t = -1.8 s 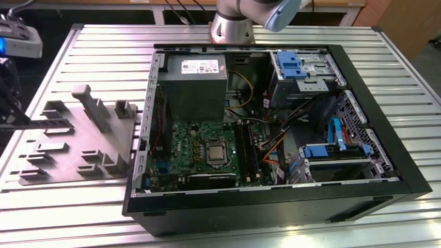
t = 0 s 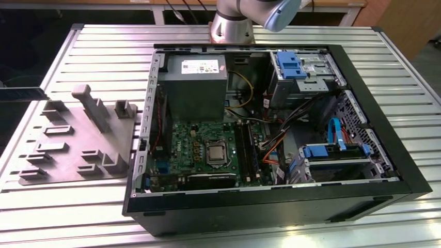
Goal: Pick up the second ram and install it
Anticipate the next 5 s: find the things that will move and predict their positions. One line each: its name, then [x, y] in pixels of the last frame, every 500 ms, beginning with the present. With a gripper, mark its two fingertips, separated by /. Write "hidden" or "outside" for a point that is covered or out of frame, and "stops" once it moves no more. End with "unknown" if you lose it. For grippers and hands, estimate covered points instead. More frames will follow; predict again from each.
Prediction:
blue RAM stick: [17, 94] [15, 91] [14, 88] [12, 86] [12, 84] [12, 84] [14, 84] [17, 84] [22, 84] [27, 84] [32, 84]
gripper: outside outside outside outside outside outside outside outside [6, 87]/[6, 87] [16, 86]/[16, 87] [28, 86]/[27, 87]

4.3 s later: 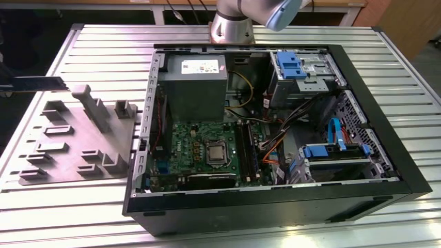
blue RAM stick: [25, 84] [30, 84] [36, 84] [46, 83] [56, 83] [69, 83] [81, 83] [93, 83] [105, 82] [115, 82] [123, 82]
gripper: [12, 86]/[11, 87] [23, 86]/[22, 87] [35, 86]/[34, 87] [45, 85]/[44, 86] [56, 85]/[56, 86] [68, 85]/[68, 86] [80, 84]/[80, 85] [92, 84]/[91, 85] [102, 84]/[102, 85] [111, 84]/[111, 84] [119, 83]/[119, 84]

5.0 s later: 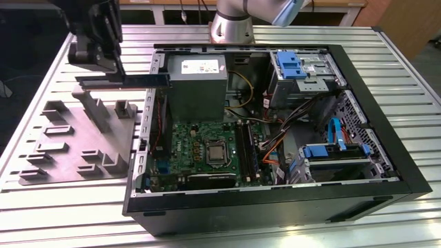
blue RAM stick: [123, 82] [133, 82] [143, 82] [152, 81] [162, 81] [174, 81] [187, 81] [198, 81] [206, 81] [214, 81] [222, 81]
gripper: [119, 83]/[119, 84] [130, 83]/[129, 84] [140, 83]/[140, 84] [149, 82]/[149, 83] [157, 82]/[157, 83] [169, 82]/[168, 83] [182, 82]/[182, 83] [195, 81]/[195, 82] [207, 81]/[207, 82] [220, 81]/[220, 82] [226, 81]/[226, 82]

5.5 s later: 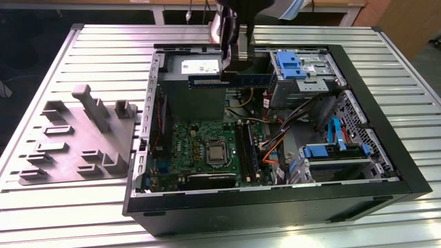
blue RAM stick: [230, 81] [230, 86] [230, 90] [229, 94] [229, 98] [228, 101] [228, 105] [227, 108] [227, 112] [227, 115] [227, 116]
gripper: [226, 82]/[226, 83] [226, 86]/[226, 87] [226, 90]/[226, 91] [225, 94]/[225, 95] [225, 98]/[225, 99] [225, 102]/[225, 103] [225, 106]/[225, 106] [224, 109]/[225, 110] [224, 113]/[224, 113] [224, 116]/[224, 117] [224, 118]/[224, 119]

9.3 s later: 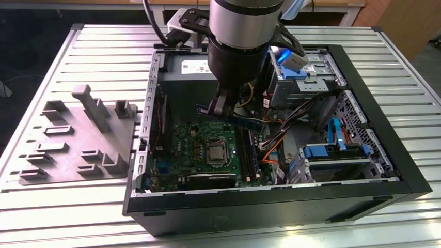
blue RAM stick: [230, 118] [231, 119] [231, 119] [232, 120] [233, 121] [233, 122] [234, 122] [234, 123] stops

